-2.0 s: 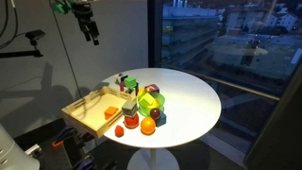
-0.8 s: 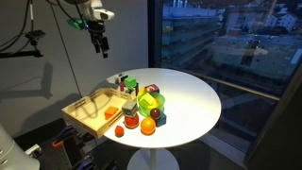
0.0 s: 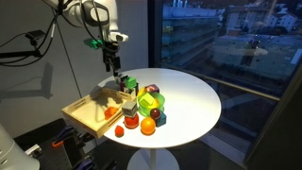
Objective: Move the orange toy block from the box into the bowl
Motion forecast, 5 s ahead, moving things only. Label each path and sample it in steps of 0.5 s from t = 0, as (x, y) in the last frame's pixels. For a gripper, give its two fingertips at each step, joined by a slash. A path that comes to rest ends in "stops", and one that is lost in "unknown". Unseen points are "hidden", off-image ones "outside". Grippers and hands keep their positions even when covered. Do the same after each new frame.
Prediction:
gripper: (116, 76)/(109, 72) (118, 86)/(110, 81) (120, 91)/(110, 87) (120, 91)/(110, 87) (119, 97)/(109, 92) (120, 102)/(109, 97) (119, 105)/(106, 101) (119, 109)/(106, 105) (119, 110)/(106, 107) stops

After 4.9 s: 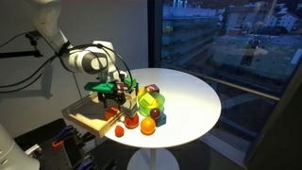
gripper: (120, 110)/(107, 108) (120, 110)/(107, 108) (119, 108)/(106, 106) (119, 108)/(106, 106) (119, 108)/(106, 107) (118, 109)/(105, 108) (118, 109)/(104, 108) (118, 110)/(104, 109) (117, 110)/(108, 109) (116, 109)/(110, 109) (115, 107)/(113, 106)

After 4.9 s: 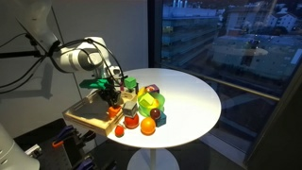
orange toy block: (115, 111) (116, 107) (119, 99) (125, 92) (133, 84) (140, 83) (147, 86) (153, 93) (158, 100) stops
gripper: (116, 108)/(111, 107) (115, 102)/(114, 102) (117, 96)/(116, 96) (121, 85)/(120, 85) (131, 78)/(130, 78) (139, 78)/(138, 77) (145, 80)/(144, 80) (149, 83)/(146, 80) (146, 86)/(139, 80) (136, 87)/(128, 80) (124, 85)/(115, 79)

